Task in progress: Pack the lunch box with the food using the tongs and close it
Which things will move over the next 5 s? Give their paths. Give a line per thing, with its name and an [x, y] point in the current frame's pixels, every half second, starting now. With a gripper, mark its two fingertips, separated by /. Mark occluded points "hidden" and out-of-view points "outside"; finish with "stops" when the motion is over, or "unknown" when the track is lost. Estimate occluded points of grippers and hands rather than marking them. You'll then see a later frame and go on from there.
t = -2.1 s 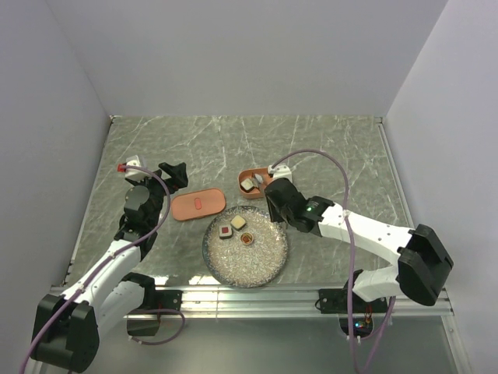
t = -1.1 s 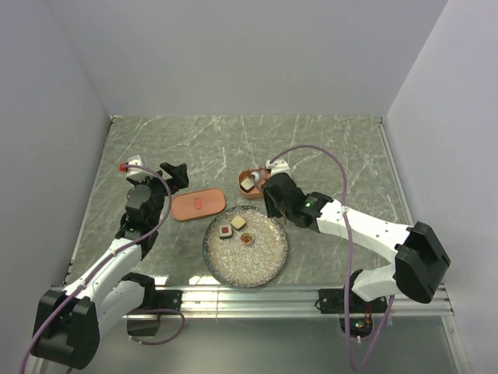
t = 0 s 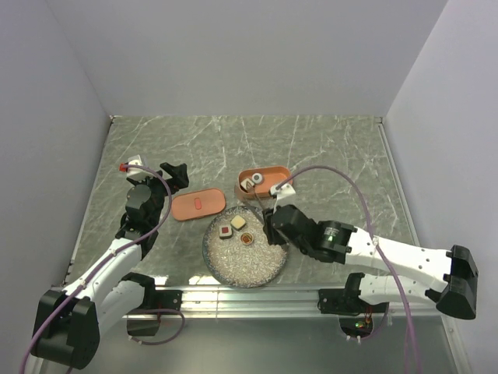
metal tongs: [264, 217] [268, 251] [268, 258] [268, 263] [271, 258] [276, 243] [282, 217] [278, 202] [272, 206] stops
round sushi with orange topping: [247, 239] [247, 239] [248, 238] [251, 237] [256, 232] [260, 216] [268, 190] [266, 178] [259, 184] [258, 187] [258, 189]
robot's right gripper: [264, 228]/[274, 224] [269, 263]/[279, 258] [269, 272]/[280, 267] [272, 277]/[281, 273] [274, 270]/[282, 267] [277, 253]/[285, 251] [281, 229]/[290, 227] [278, 213]/[286, 212] [272, 215]/[280, 213] stops

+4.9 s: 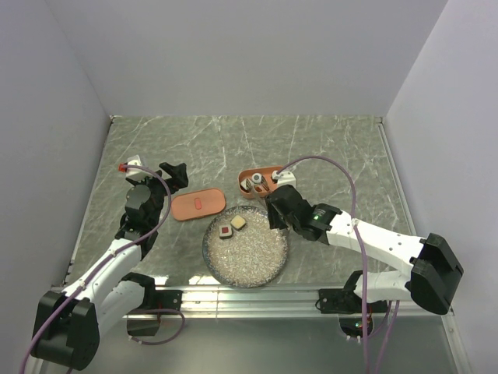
metal tongs: [271, 208] [271, 208] [269, 213] [267, 240] [264, 251] [262, 251] [259, 247] [261, 235] [270, 205] [277, 199] [279, 199]
yellow square sushi: [238, 223] [238, 223] [238, 223] [238, 223] [238, 223] [238, 223] [239, 221] [243, 210] [255, 177] [263, 174] [266, 176]
robot's right gripper: [269, 217]/[281, 214] [270, 214]/[282, 210] [268, 223]/[280, 219] [265, 254]/[277, 249] [264, 265]/[275, 260] [265, 265]/[276, 260] [261, 259]/[270, 254] [264, 250]/[272, 247] [270, 215]/[278, 213] [280, 206]/[288, 204] [281, 207]/[288, 206]

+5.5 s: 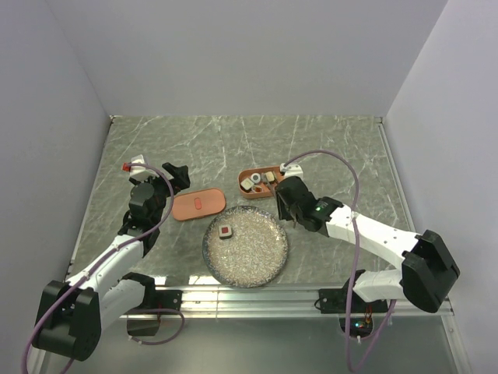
metal tongs: [282, 199] [282, 199] [286, 194] [266, 222] [255, 248] [249, 256] [245, 256] [243, 253] [247, 242] [261, 203] [278, 192]
square sushi with red centre: [225, 231] [225, 231] [225, 231] [225, 231] [225, 231] [225, 231] [225, 232] [225, 230] [230, 219] [247, 179] [267, 168]
robot's right gripper: [280, 208]/[288, 206] [278, 207]/[289, 205] [283, 205]/[295, 203] [265, 233]/[276, 229] [257, 262]/[268, 256] [250, 269]/[261, 263] [247, 267]/[256, 262] [246, 266]/[254, 262] [249, 252]/[257, 248] [257, 214]/[265, 211] [292, 194]/[300, 194]

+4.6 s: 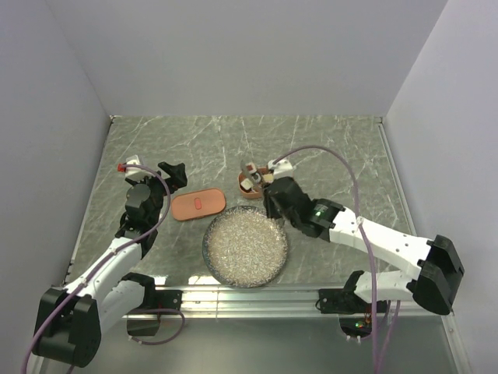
metal tongs: [265, 193] [283, 191] [294, 192] [293, 196] [293, 198] [293, 197] [298, 194] [311, 194] [316, 204] [313, 219] [310, 230]
square sushi with red centre: [251, 168] [272, 167] [285, 169] [284, 175] [283, 178] [282, 180] stops
robot's right gripper: [265, 203]/[273, 200] [291, 197]/[299, 196] [293, 200]/[301, 200] [292, 206]/[300, 205] [292, 206]/[300, 205] [290, 206]/[301, 205] [293, 204]/[304, 204] [308, 206]/[320, 207] [311, 213]/[323, 216] [307, 224]/[318, 227] [304, 242]/[316, 244]

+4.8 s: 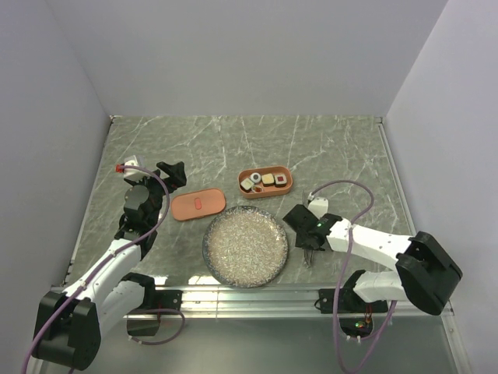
robot's left gripper: [159, 170]/[181, 162] [159, 170]/[181, 162] [158, 169]/[181, 161] [158, 168]/[181, 161] [158, 170]/[180, 163] [157, 176]/[179, 166] [159, 188]/[179, 176] [163, 206]/[182, 194] [164, 214]/[179, 205] [173, 210]/[174, 209] [172, 210]/[172, 210]
robot's right gripper: [304, 242]/[315, 243] [302, 242]/[317, 244] [301, 245]/[318, 247] [297, 244]/[319, 247] [290, 223]/[313, 224] [284, 177]/[306, 178] [285, 162]/[305, 161] [294, 156]/[313, 157] [293, 156]/[312, 157] [293, 157]/[312, 157] [275, 166]/[293, 162]

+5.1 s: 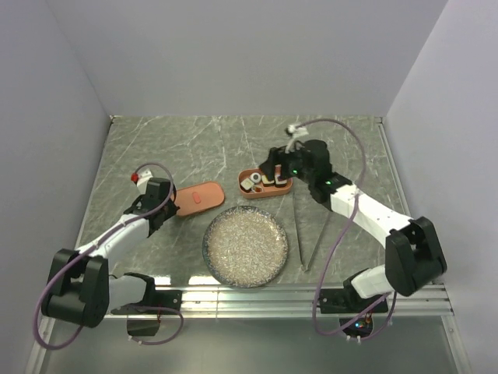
orange lunch box lid: [197, 199] [197, 192] [200, 189] [204, 185] [224, 182] [242, 179] [255, 179] [261, 179] [262, 178] [265, 180] [266, 180]
robot's left gripper: [171, 208]/[171, 208] [167, 206]/[167, 206] [169, 200]/[169, 200] [176, 195]/[176, 195] [195, 189]/[195, 189] [214, 182]/[214, 182] [226, 180]/[226, 180] [235, 180]/[235, 180] [235, 178]/[235, 178] [240, 175]/[240, 175] [243, 171]/[243, 170]
robot's right gripper: [260, 166]/[277, 160] [224, 176]/[238, 167] [224, 179]/[237, 169] [240, 172]/[255, 164] [252, 170]/[267, 163] [258, 174]/[274, 169] [264, 177]/[280, 172] [264, 176]/[280, 172] [264, 180]/[280, 176] [266, 179]/[282, 176] [273, 178]/[289, 176]

